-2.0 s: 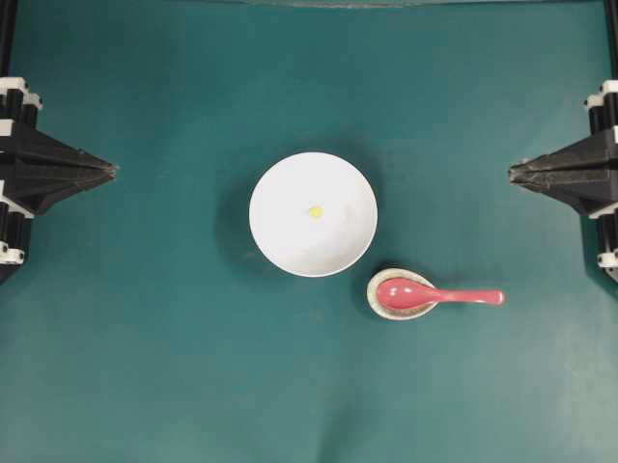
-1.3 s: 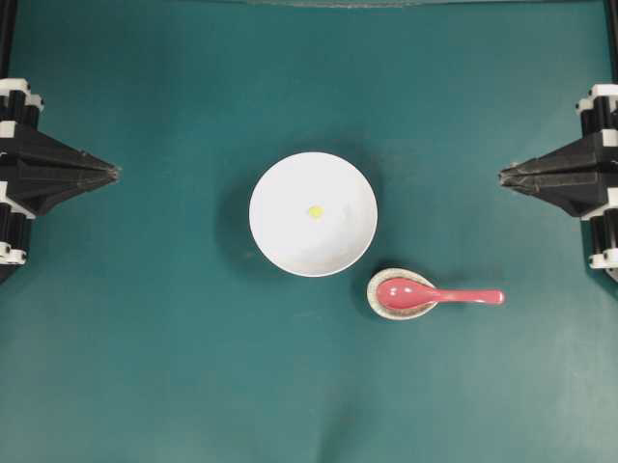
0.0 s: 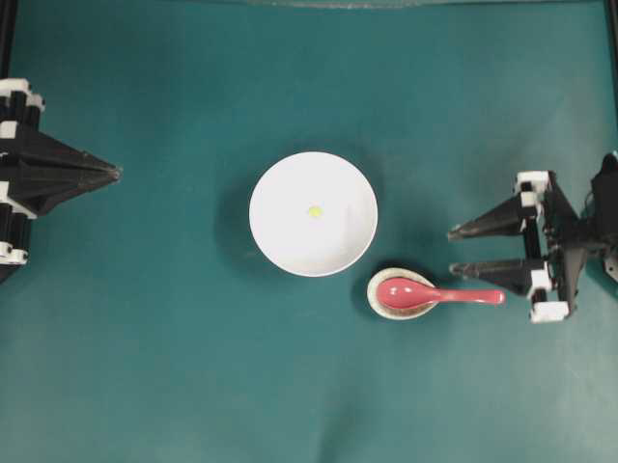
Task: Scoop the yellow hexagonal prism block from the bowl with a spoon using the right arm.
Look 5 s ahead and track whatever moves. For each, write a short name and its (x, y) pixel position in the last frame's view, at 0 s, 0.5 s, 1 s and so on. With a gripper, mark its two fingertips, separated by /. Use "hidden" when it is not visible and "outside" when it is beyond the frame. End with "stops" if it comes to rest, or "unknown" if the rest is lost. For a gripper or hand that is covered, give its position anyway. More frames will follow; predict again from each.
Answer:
red spoon: (435, 294) (435, 294) (435, 294) (435, 294) (435, 294) (431, 297) (421, 288) (407, 260) (380, 225) (368, 212) (368, 205)
robot's right gripper: (463, 282)/(457, 223) (458, 321)/(452, 265) (457, 319)/(452, 265) (456, 319)/(451, 266) (456, 319)/(451, 266) (454, 309)/(452, 276) (450, 315)/(447, 281) (432, 283)/(430, 248) (404, 236)/(404, 202) (381, 221)/(382, 189) (380, 213)/(382, 182)

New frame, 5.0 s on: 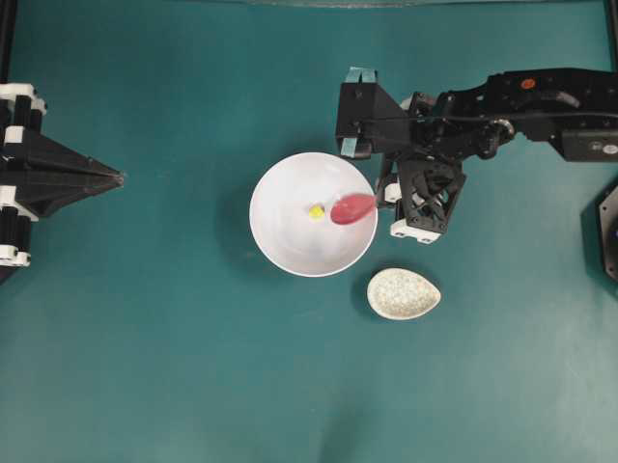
red spoon: (368, 205) (354, 204) (334, 202) (319, 197) (316, 200) (337, 213) (359, 227) (351, 222) (330, 210) (313, 205) (306, 205)
yellow hexagonal block: (315, 211) (308, 210) (288, 211) (281, 215) (322, 225) (322, 225) (322, 225) (318, 221) (294, 210) (274, 205) (263, 204)
robot's right gripper: (379, 213)/(382, 182) (364, 214)/(367, 183) (340, 212)/(342, 181) (325, 208)/(328, 176) (321, 211)/(324, 179) (367, 229)/(372, 197) (372, 234)/(378, 203) (360, 231)/(366, 200) (333, 218)/(339, 187) (309, 209)/(316, 179) (311, 217)/(318, 186)

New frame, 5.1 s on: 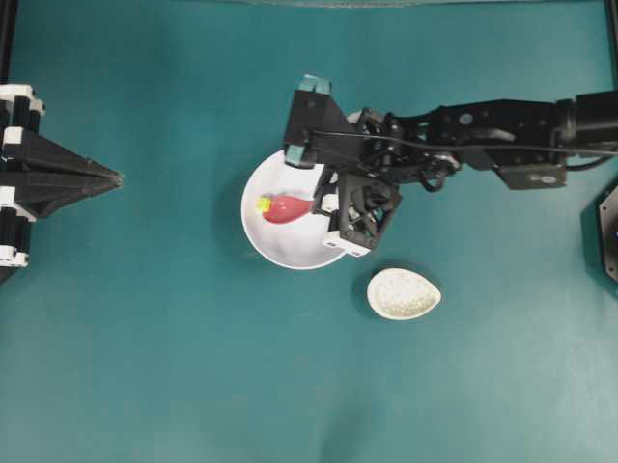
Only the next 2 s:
red spoon: (306, 205) (313, 208) (325, 199) (345, 182) (377, 167)
yellow hexagonal block: (263, 205) (271, 208) (283, 198) (303, 179) (332, 165)
robot's right gripper: (313, 217)/(319, 186) (323, 217)/(329, 186) (334, 217)/(339, 184) (369, 200)/(374, 165) (401, 189)/(404, 149)

